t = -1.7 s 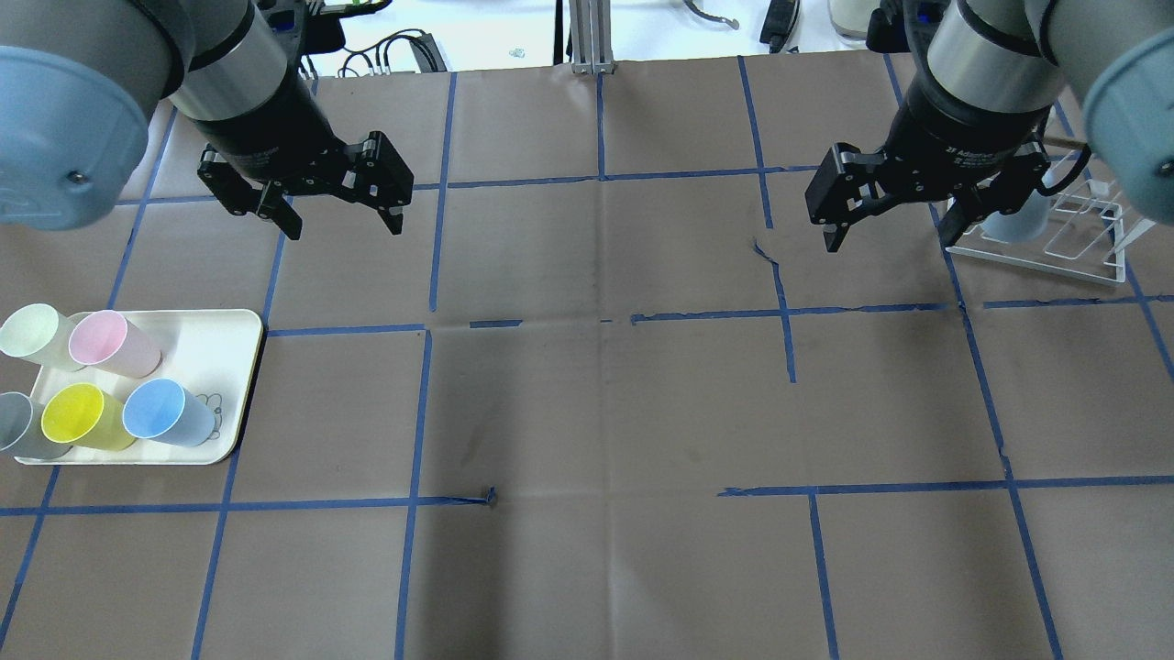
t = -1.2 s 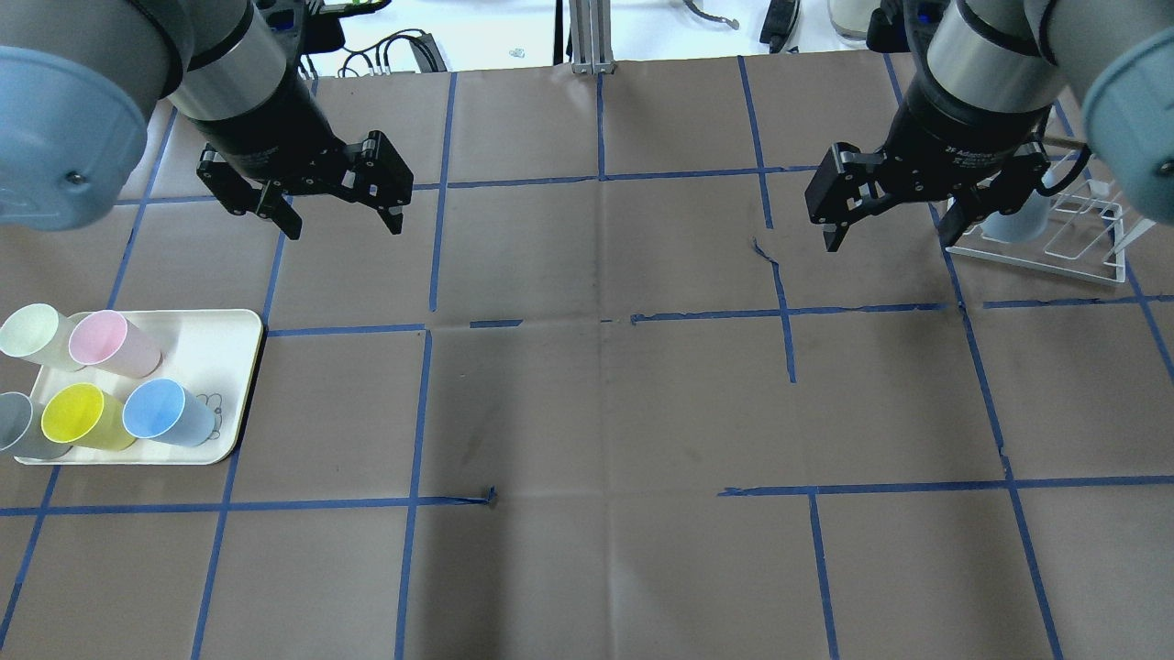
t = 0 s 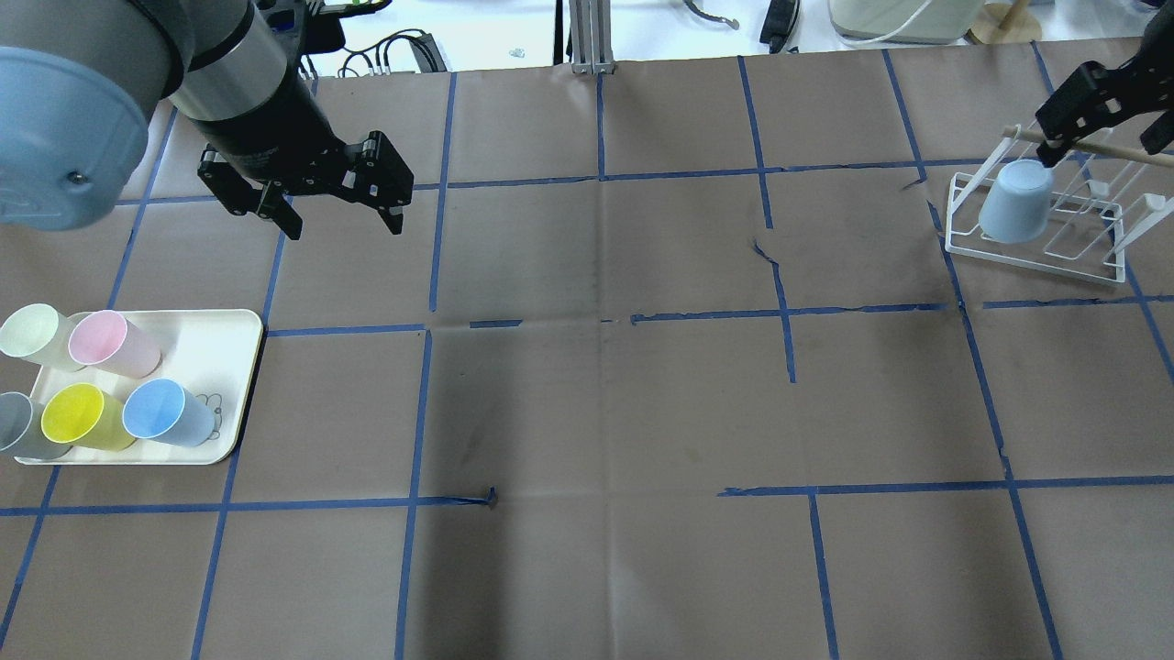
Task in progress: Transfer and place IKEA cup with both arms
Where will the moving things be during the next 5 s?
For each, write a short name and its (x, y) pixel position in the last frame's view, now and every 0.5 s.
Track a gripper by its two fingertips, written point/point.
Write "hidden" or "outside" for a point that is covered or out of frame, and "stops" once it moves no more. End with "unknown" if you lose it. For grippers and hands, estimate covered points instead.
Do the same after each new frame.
light blue plastic cup: (1016, 202) (1016, 202) (1016, 202) (1016, 202) (1016, 202) (1016, 202) (1020, 196) (1038, 166) (1059, 117) (988, 113) (855, 92)
robot's left gripper: (304, 232)/(396, 227) (304, 232)/(396, 227) (304, 232)/(396, 227) (304, 232)/(396, 227) (304, 232)/(396, 227) (304, 232)/(396, 226) (304, 232)/(396, 226) (303, 232)/(395, 226) (291, 226)/(382, 220) (283, 217)/(367, 194) (319, 226)/(381, 183)
robot's right gripper: (1044, 157)/(1140, 146) (1074, 120)/(1157, 106) (1026, 160)/(1099, 149) (991, 200)/(1061, 190) (987, 203)/(1056, 192) (994, 194)/(1049, 184) (996, 192)/(1048, 183) (1015, 154)/(1070, 143) (1036, 104)/(1096, 94) (966, 90)/(1014, 101) (848, 52)/(867, 110)

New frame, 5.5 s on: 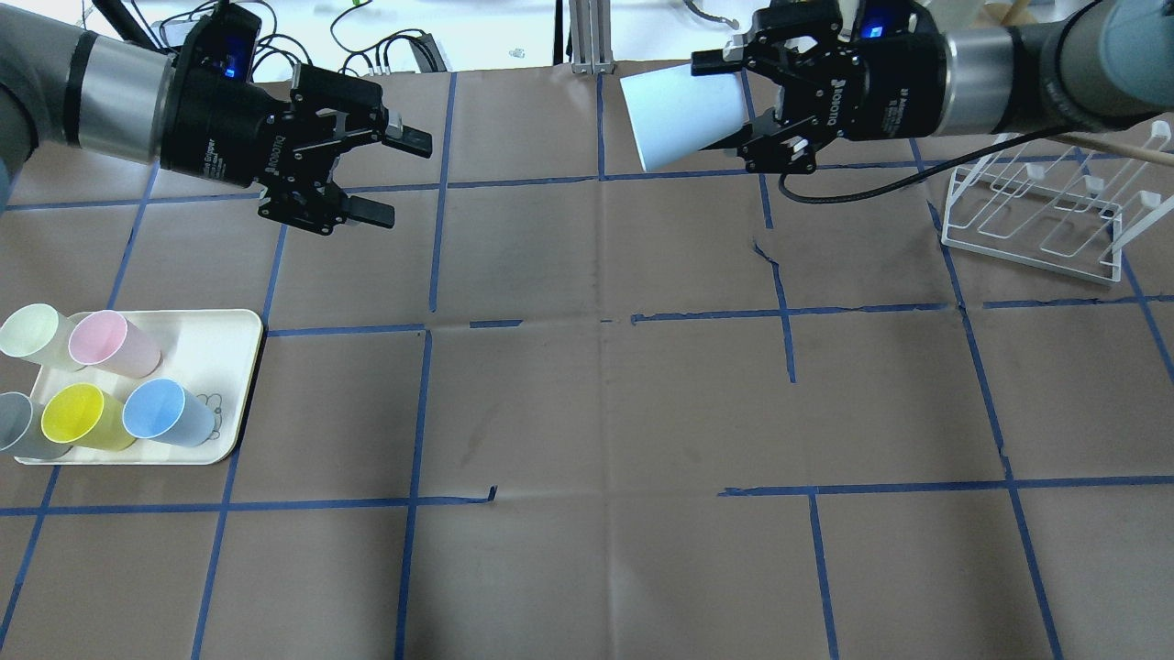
light blue plastic cup: (684, 115) (606, 137) (574, 144) (570, 143) (568, 147) (565, 153) (562, 161) (519, 202) (412, 258) (271, 288) (195, 315)
robot's left gripper: (395, 217)/(431, 153) (428, 195)/(448, 118) (455, 141)/(458, 48) (507, 155)/(514, 60) (543, 166)/(555, 90) (560, 135)/(562, 125) (560, 129)/(561, 123) (531, 175)/(532, 172) (433, 257)/(435, 255) (293, 286)/(296, 286) (219, 314)/(222, 314)
robot's right gripper: (693, 69)/(695, 136) (605, 101)/(606, 166) (586, 104)/(586, 168) (584, 103)/(585, 167) (583, 103)/(583, 167) (583, 101)/(583, 165) (597, 80)/(596, 170) (642, 59)/(654, 148) (725, 112)/(778, 167) (775, 134)/(853, 167) (771, 147)/(865, 158)

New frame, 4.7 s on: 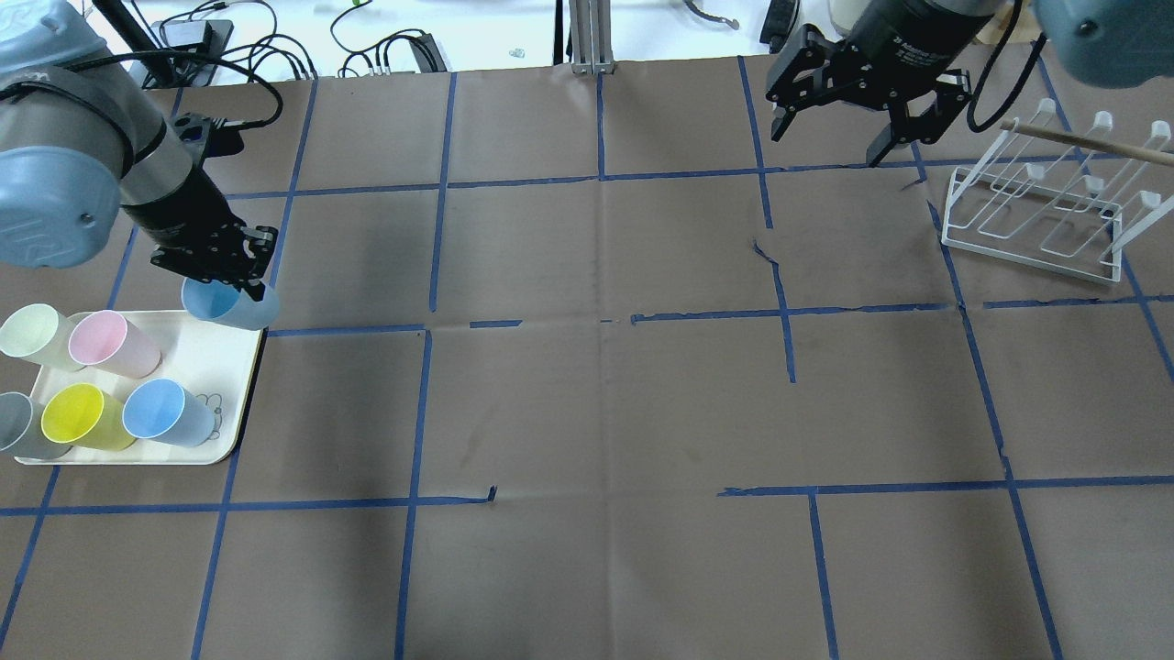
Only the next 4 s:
light blue plastic cup: (228, 297) (180, 324) (175, 337) (184, 341) stops
robot's left gripper: (258, 294)/(261, 294) (208, 321)/(210, 321) (198, 336)/(201, 335) (206, 337)/(209, 337) (203, 336)/(220, 335) (164, 303)/(233, 302) (231, 253)/(309, 258) (272, 230)/(362, 241) (263, 250)/(356, 262)
robot's right gripper: (778, 137)/(864, 161) (774, 147)/(868, 158) (820, 131)/(917, 150) (827, 132)/(927, 151) (824, 138)/(925, 153) stops

